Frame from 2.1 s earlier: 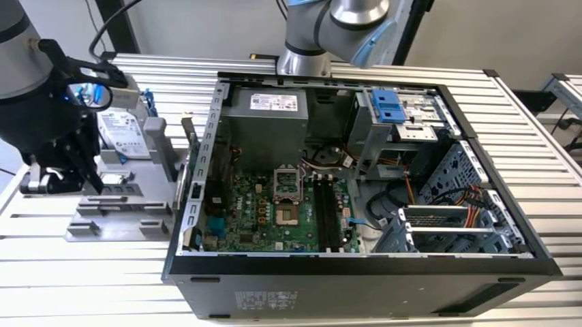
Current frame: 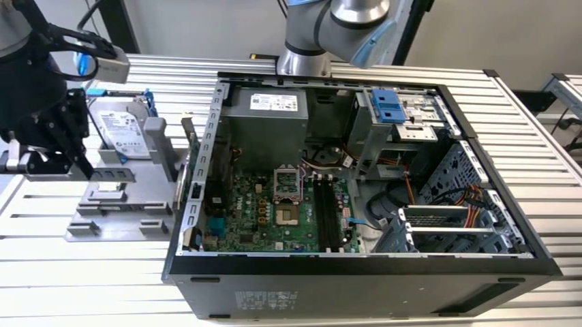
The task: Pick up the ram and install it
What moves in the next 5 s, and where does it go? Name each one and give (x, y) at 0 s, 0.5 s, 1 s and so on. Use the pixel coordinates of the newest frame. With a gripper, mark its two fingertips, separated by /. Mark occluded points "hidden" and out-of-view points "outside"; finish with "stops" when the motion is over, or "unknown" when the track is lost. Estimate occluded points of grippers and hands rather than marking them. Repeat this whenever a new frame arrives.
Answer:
RAM stick: (78, 174) (76, 171) (73, 167) (71, 163) (67, 159) (64, 154) (61, 150) (58, 148) (67, 148) (76, 148) (87, 148)
gripper: (83, 176)/(83, 176) (81, 173)/(81, 173) (78, 169)/(78, 169) (75, 165)/(75, 165) (72, 160)/(72, 160) (68, 155)/(68, 155) (65, 150)/(65, 150) (65, 150)/(65, 150) (75, 150)/(75, 150) (86, 150)/(86, 150) (97, 150)/(97, 150)

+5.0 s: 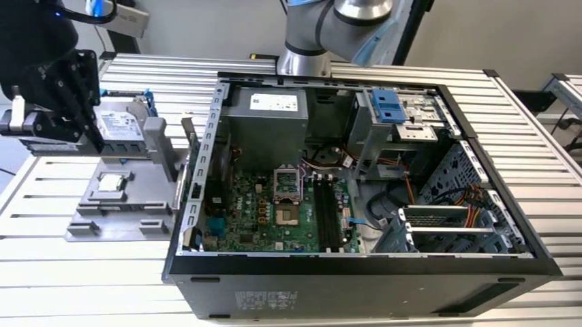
RAM stick: (87, 148) (97, 148) (109, 148) (120, 149) (129, 149) (136, 149) (143, 149) (150, 149) (157, 149) (166, 149) (173, 149)
gripper: (97, 150)/(97, 150) (107, 150)/(107, 150) (119, 150)/(119, 150) (130, 150)/(130, 150) (140, 150)/(140, 150) (147, 150)/(147, 150) (154, 150)/(154, 150) (161, 150)/(161, 150) (169, 151)/(169, 151) (178, 151)/(178, 151) (184, 151)/(184, 151)

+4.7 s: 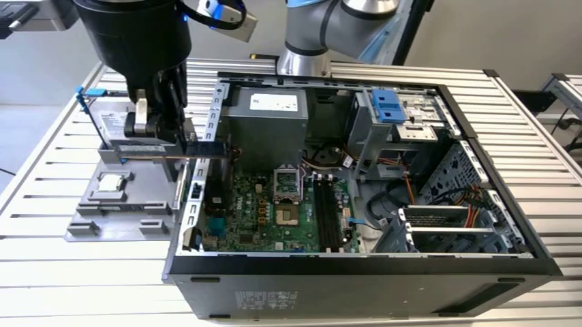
RAM stick: (169, 149) (176, 149) (183, 149) (190, 150) (197, 150) (205, 150) (213, 150) (222, 150) (232, 150) (241, 150) (251, 150)
gripper: (181, 151)/(181, 151) (186, 151)/(186, 151) (193, 151)/(193, 151) (200, 151)/(200, 151) (207, 151)/(207, 151) (215, 151)/(215, 151) (223, 151)/(223, 151) (231, 151)/(231, 151) (241, 151)/(241, 151) (251, 151)/(251, 151) (261, 151)/(261, 151)

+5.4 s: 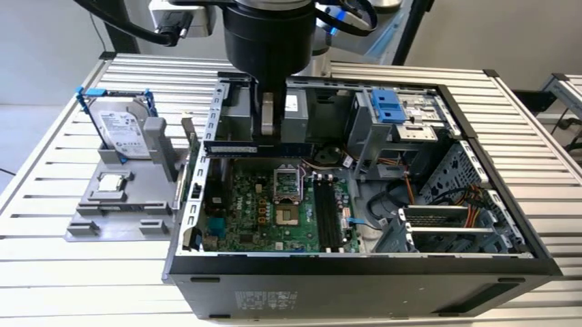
RAM stick: (258, 150) (268, 150) (278, 150) (288, 150) (298, 150) (306, 150) (313, 150) (320, 151) (330, 151) (338, 151) (346, 151)
gripper: (269, 151)/(269, 151) (279, 152)/(279, 152) (288, 152)/(288, 152) (297, 152)/(297, 152) (306, 152)/(306, 152) (313, 152)/(313, 152) (321, 152)/(321, 152) (328, 152)/(328, 152) (336, 152)/(336, 152) (343, 152)/(343, 152) (351, 152)/(351, 152)

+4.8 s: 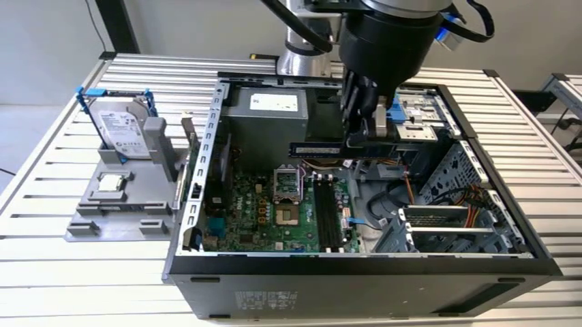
RAM stick: (342, 151) (351, 151) (358, 151) (363, 151) (368, 151) (369, 149) (368, 146) (366, 140) (365, 137) stops
gripper: (348, 152)/(348, 152) (356, 152)/(356, 152) (364, 152)/(364, 152) (371, 152)/(371, 152) (374, 152)/(374, 152) (374, 152)/(374, 152) (372, 147)/(372, 147) (370, 141)/(370, 141) (369, 136)/(369, 136) stops

